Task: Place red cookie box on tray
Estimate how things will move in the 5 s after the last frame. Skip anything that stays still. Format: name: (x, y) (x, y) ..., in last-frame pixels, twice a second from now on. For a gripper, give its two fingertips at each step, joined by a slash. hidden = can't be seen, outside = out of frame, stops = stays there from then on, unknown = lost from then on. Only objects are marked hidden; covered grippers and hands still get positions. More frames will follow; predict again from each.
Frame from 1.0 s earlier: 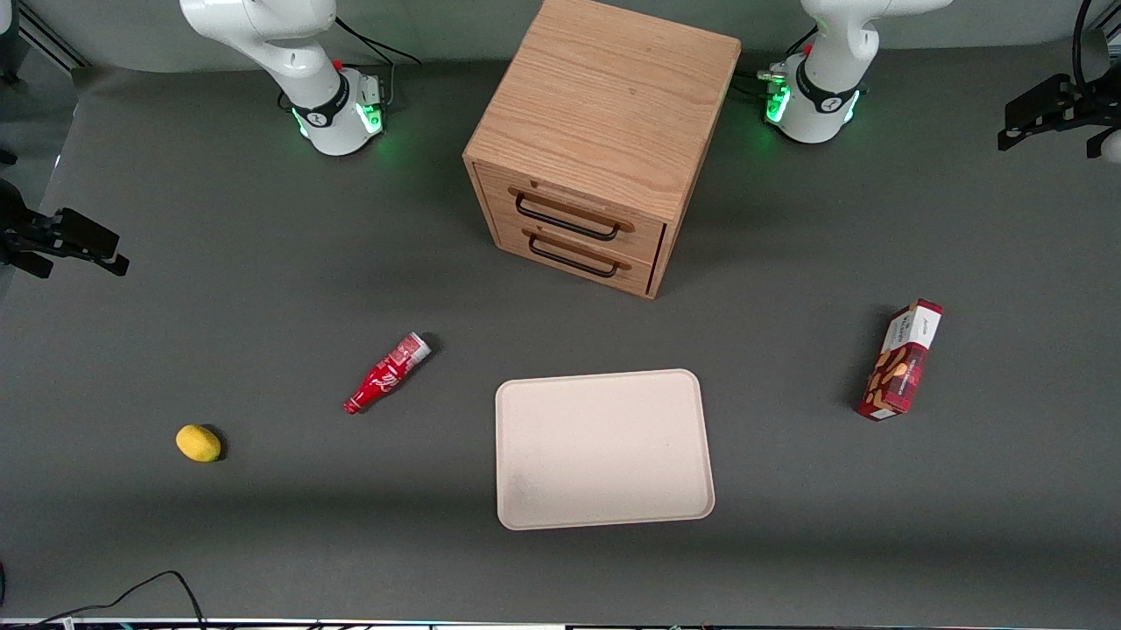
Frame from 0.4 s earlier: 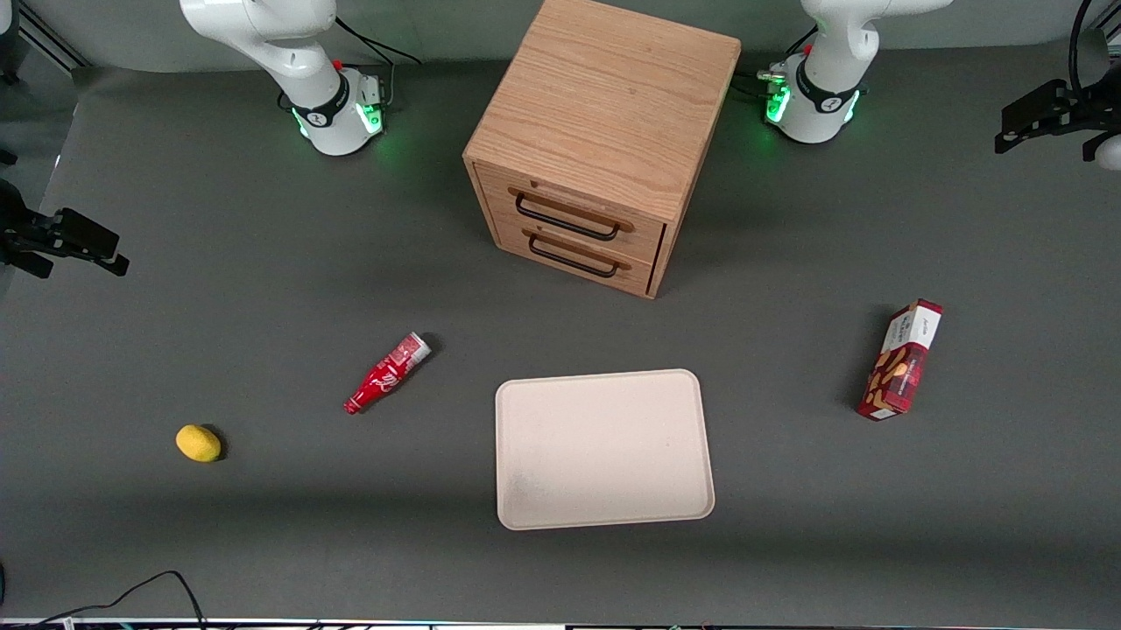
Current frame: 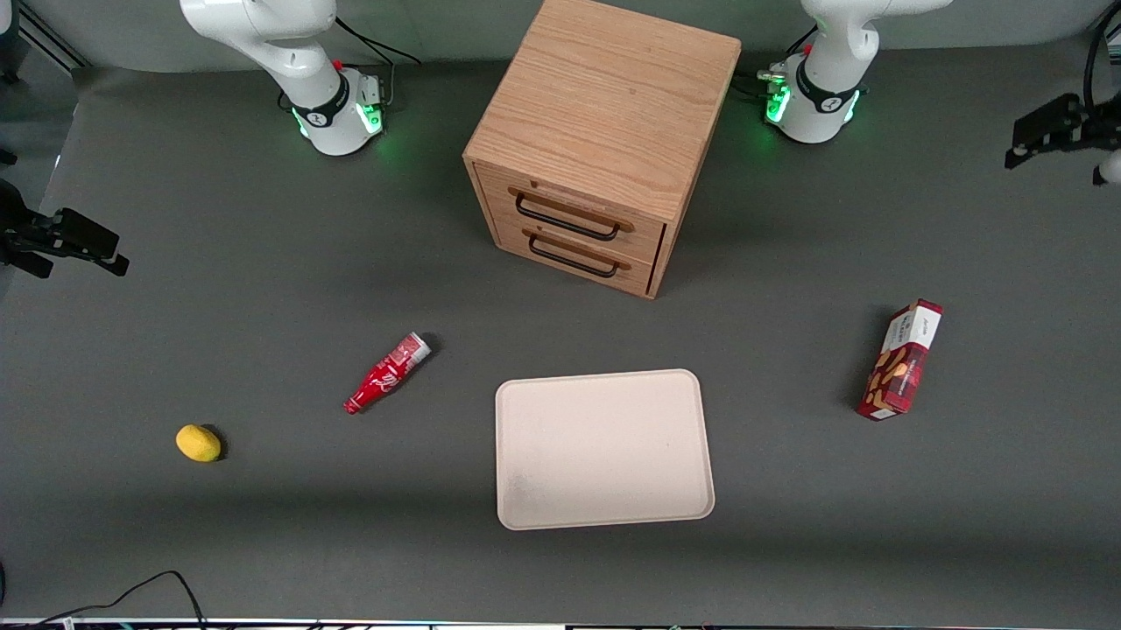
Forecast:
red cookie box: (900, 359) (900, 359) (900, 359) (900, 359) (900, 359) (939, 356) (943, 298) (871, 321) (784, 367) (698, 413) (685, 420)
gripper: (1008, 162)/(1090, 176) (966, 281)/(1024, 308) (903, 337)/(952, 361) (882, 349)/(927, 371) (893, 356)/(905, 362) (925, 358)/(935, 363) (944, 295)/(959, 298) (780, 306)/(794, 305) (706, 397)/(718, 396) (677, 416)/(688, 415) (669, 420)/(702, 417)

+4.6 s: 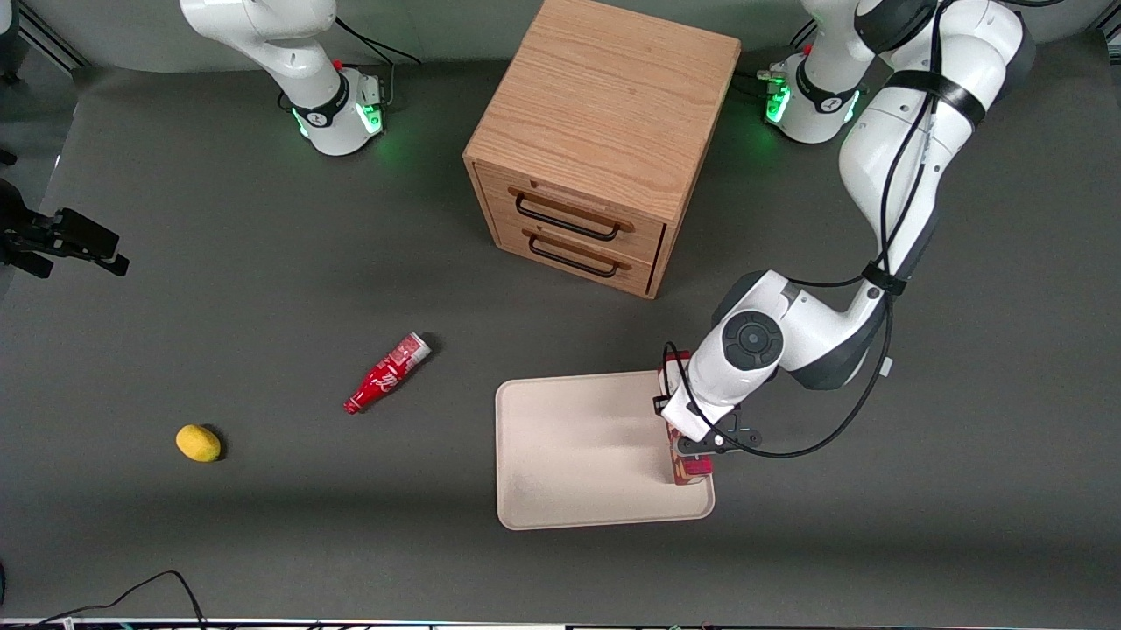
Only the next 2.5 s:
gripper: (677, 416)/(687, 415) (667, 421)/(706, 418) (683, 415)/(735, 407) (780, 336)/(845, 325) (969, 222)/(1047, 221) (973, 181)/(1048, 182)

